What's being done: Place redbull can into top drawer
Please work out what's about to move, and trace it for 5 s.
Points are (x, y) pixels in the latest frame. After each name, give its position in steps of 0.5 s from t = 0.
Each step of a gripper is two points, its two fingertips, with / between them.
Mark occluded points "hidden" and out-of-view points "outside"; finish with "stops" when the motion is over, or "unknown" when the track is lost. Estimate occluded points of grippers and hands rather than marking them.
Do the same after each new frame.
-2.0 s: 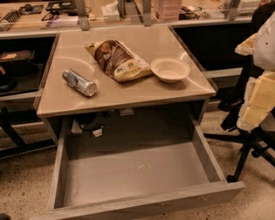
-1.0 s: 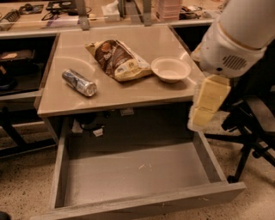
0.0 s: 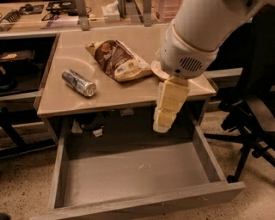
robot gripper: (160, 130)/(156, 55) (132, 116)/(135, 48) (111, 98)/(118, 36) (104, 96)/(112, 35) (90, 93)/(100, 36) (85, 92)/(94, 37) (76, 95)/(87, 44) (70, 96)/(83, 46) (64, 98)/(80, 48) (66, 97)/(81, 50) (67, 97)/(82, 52)

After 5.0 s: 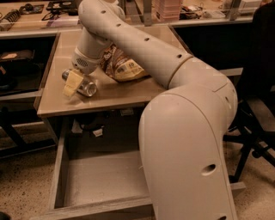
silver Red Bull can: (80, 82) (78, 81) (77, 81) (80, 81) (83, 86) (89, 101) (95, 118) (95, 119) (96, 131) (104, 152) (110, 162)
robot gripper: (67, 97)/(82, 52) (72, 92)/(80, 69) (73, 90)/(79, 75) (75, 91)/(81, 76) (79, 97)/(85, 80) (83, 113)/(90, 95) (88, 132)/(97, 112) (88, 133)/(97, 113) (88, 145)/(98, 125) (96, 165)/(106, 146) (103, 174)/(111, 157)

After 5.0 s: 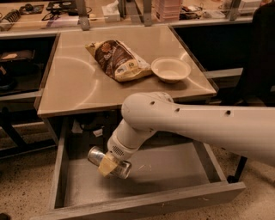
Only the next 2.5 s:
silver Red Bull can: (110, 162) (112, 166) (114, 167) (115, 167) (115, 166) (113, 170)
robot gripper: (103, 174)/(111, 157) (105, 177)/(114, 161) (107, 177)/(116, 162) (108, 177)/(117, 162) (108, 177)/(117, 161) (103, 183)/(120, 149)

